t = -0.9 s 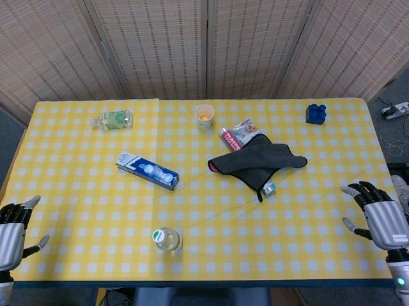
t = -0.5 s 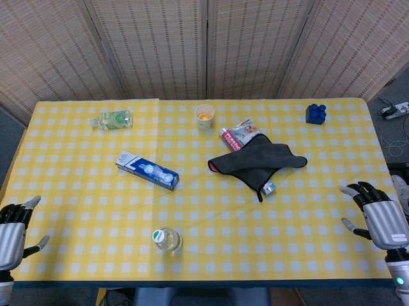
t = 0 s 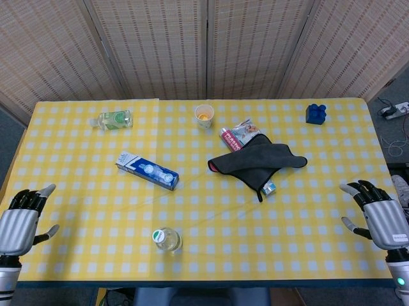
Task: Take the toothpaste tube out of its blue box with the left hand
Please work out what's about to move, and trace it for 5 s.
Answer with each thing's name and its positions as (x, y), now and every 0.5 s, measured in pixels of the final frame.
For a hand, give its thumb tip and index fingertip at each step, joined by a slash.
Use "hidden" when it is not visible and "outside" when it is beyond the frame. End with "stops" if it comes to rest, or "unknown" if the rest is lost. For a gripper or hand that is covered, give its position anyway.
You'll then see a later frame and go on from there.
blue toothpaste box: (147, 171) (147, 171) (147, 171) (147, 171) (147, 171) (147, 171) (150, 173) (158, 166) (159, 152) (153, 147) (120, 161)
left hand: (58, 226)/(55, 185) (96, 198)/(107, 160) (124, 188)/(141, 154) (141, 187)/(161, 156) (152, 187)/(169, 161) (157, 189)/(174, 166) (160, 189)/(176, 167) (171, 179)/(178, 155) (176, 164)/(180, 140) (167, 163)/(173, 136) (132, 177)/(143, 152)
right hand: (343, 218)/(340, 186) (343, 220)/(341, 187) (344, 220)/(342, 187) (346, 219)/(343, 187) (351, 221)/(350, 188) (357, 221)/(355, 188) (359, 221)/(358, 188) (353, 220)/(353, 187) (356, 221)/(355, 187) (354, 221)/(354, 187) (349, 219)/(348, 187)

